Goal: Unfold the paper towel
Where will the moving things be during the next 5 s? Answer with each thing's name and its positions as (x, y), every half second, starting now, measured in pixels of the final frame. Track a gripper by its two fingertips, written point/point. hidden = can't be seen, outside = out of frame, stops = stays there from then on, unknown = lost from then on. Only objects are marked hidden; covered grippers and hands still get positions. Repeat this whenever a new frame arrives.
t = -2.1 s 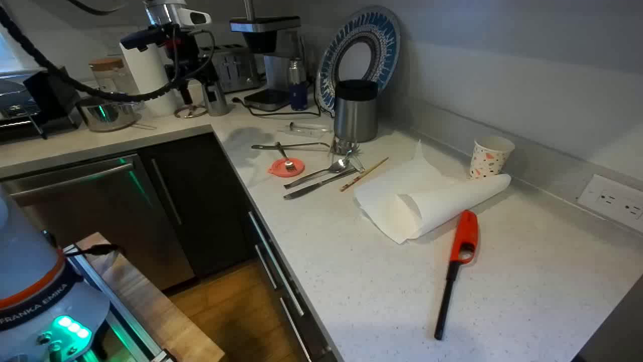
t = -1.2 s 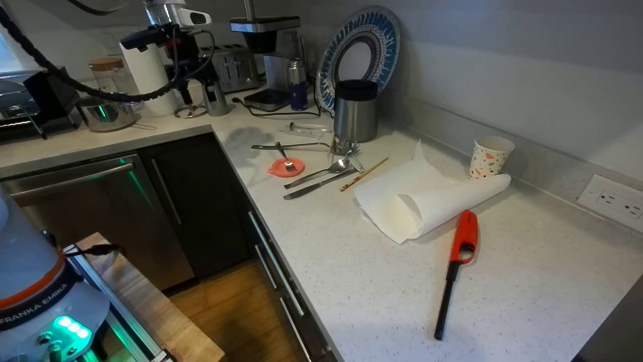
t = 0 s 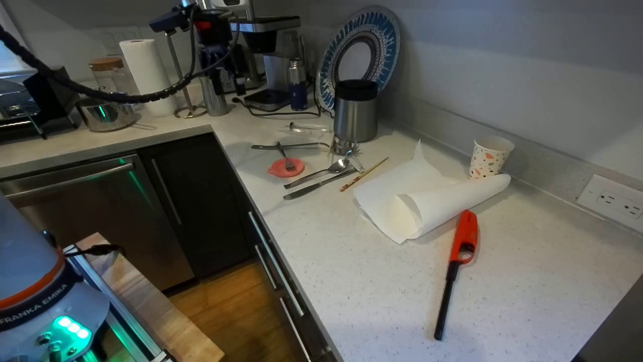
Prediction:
gripper: (242, 95)/(222, 95) (274, 104)/(258, 109) (309, 125)/(296, 132) (336, 132)/(324, 135) (343, 133)/(329, 138) (364, 144)/(346, 152) (384, 152)/(364, 161) (390, 165)/(376, 169) (393, 174)/(385, 176) (390, 171)/(390, 171) (388, 145)/(388, 145)

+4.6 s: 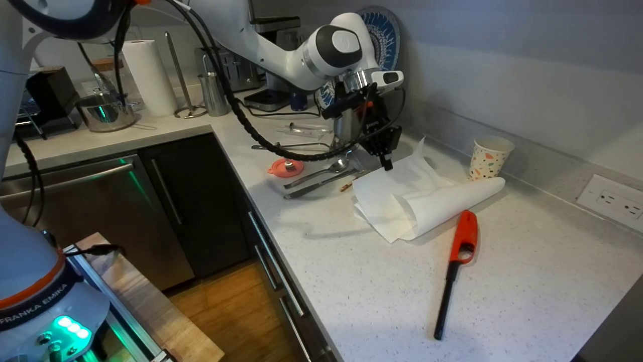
white paper towel sheet: (418, 198) (411, 187) (403, 176) (388, 170) (372, 165) (361, 168) (341, 163) (319, 155) (301, 147) (310, 159) (313, 163)
gripper: (389, 169)/(389, 169) (387, 139)/(387, 139) (373, 115)/(373, 116) (344, 102)/(344, 102) (315, 96)/(315, 96) (294, 93)/(293, 93) (276, 87)/(276, 88) (255, 84)/(255, 84) (249, 76)/(249, 76) (259, 79)/(251, 80) (274, 92)/(251, 93)

